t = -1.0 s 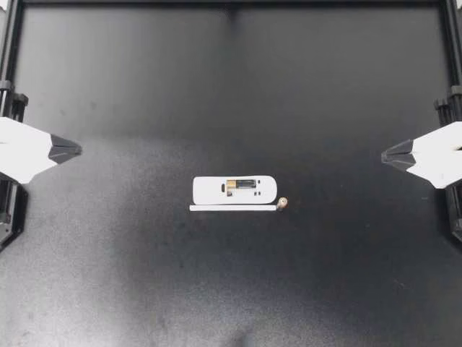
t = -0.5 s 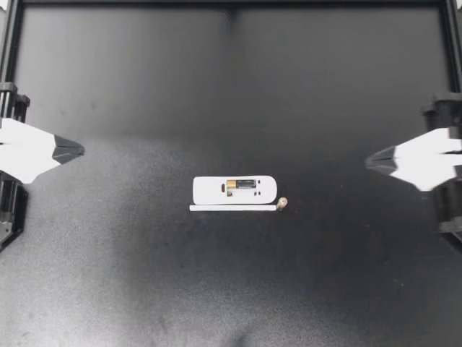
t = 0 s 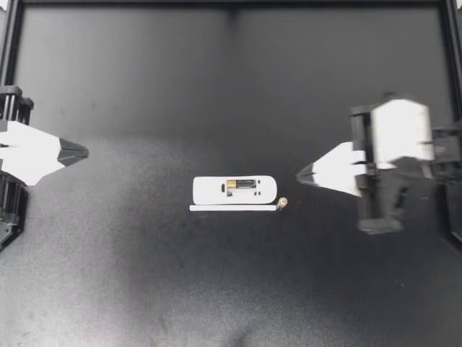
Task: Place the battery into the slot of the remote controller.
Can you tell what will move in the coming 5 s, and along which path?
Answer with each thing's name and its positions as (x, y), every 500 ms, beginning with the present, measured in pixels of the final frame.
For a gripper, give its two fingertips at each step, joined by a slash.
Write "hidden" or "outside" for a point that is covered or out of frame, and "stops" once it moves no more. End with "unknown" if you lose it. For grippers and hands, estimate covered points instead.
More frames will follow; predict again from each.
black and copper battery: (282, 205) (282, 205) (282, 205) (282, 205) (282, 205) (278, 204) (268, 197) (259, 185) (251, 185) (248, 188) (248, 190)
robot's left gripper: (73, 153)/(73, 153) (75, 155)/(75, 155) (76, 156)/(76, 156) (76, 156)/(76, 156) (76, 156)/(76, 156) (76, 156)/(76, 156) (111, 166)/(111, 166) (173, 171)/(173, 171) (196, 181)/(196, 181) (201, 186)/(201, 186) (202, 186)/(202, 186)
robot's right gripper: (304, 175)/(304, 175) (287, 193)/(288, 166) (285, 207)/(286, 172) (283, 212)/(284, 178) (281, 217)/(281, 184) (282, 208)/(282, 196) (273, 200)/(273, 189) (265, 181)/(266, 170) (257, 187)/(258, 176) (254, 190)/(255, 180) (253, 193)/(254, 182)

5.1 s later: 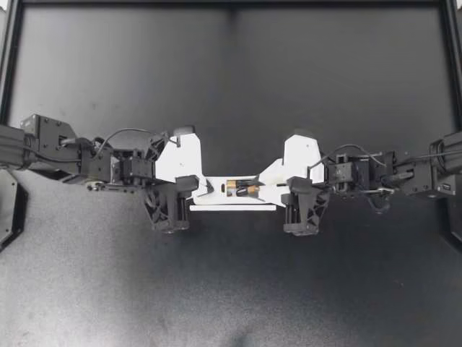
robot's left gripper: (202, 186)/(202, 186) (203, 186)/(203, 186) (202, 186)/(202, 186) (202, 186)/(202, 186) (202, 186)/(202, 186) (202, 186)/(202, 186) (202, 186)/(202, 186) (201, 186)/(201, 187) (210, 183)/(210, 183) (246, 181)/(246, 181) (244, 183)/(244, 183)
robot's right gripper: (254, 193)/(255, 183) (251, 195)/(252, 184) (252, 201)/(254, 178) (252, 185)/(264, 165) (277, 178)/(278, 178) (267, 182)/(268, 182) (263, 185)/(264, 185) (259, 189)/(259, 189) (275, 181)/(276, 181) (286, 173)/(286, 173) (285, 173)/(286, 173)

